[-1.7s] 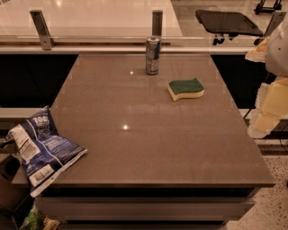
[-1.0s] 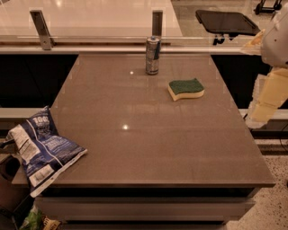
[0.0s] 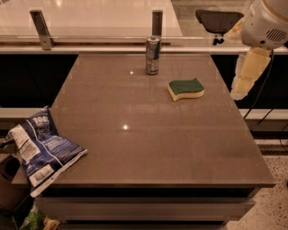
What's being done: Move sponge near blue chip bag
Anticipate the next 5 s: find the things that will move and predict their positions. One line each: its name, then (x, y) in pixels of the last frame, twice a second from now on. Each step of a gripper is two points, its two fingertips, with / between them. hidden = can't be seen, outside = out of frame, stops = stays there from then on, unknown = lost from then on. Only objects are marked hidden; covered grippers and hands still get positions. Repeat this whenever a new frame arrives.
robot gripper: (236, 96)/(225, 38) (224, 92)/(216, 41) (214, 89)/(207, 43) (206, 88)/(197, 46) (201, 91)/(191, 52) (196, 95)/(185, 59) (195, 98)/(183, 63) (195, 101)/(183, 66) (196, 102)/(184, 68) (196, 103)/(183, 70) (192, 102)/(180, 75)

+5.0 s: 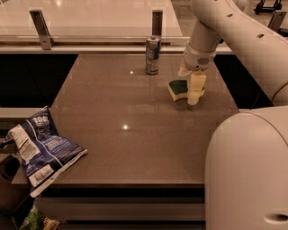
green and yellow sponge: (186, 89) (186, 90) (186, 91) (186, 90) (185, 89) (186, 85) (181, 85) (172, 88) (161, 97) (149, 106) (137, 119)
robot gripper: (192, 102)/(180, 75) (190, 100)/(180, 78) (187, 97)/(181, 82) (187, 95)/(181, 80) (186, 94)/(180, 79) (187, 91)/(181, 75) (183, 92)/(176, 75) (174, 96)/(166, 78) (163, 105)/(154, 85) (152, 116)/(141, 95) (141, 128)/(129, 106)

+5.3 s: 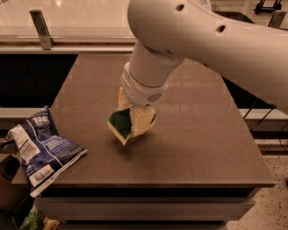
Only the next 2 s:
green and yellow sponge: (130, 123) (123, 127) (122, 131) stops
robot gripper: (136, 133)/(122, 111) (131, 138)/(115, 115) (129, 142)/(112, 119) (128, 144)/(110, 122) (129, 145)/(108, 123)

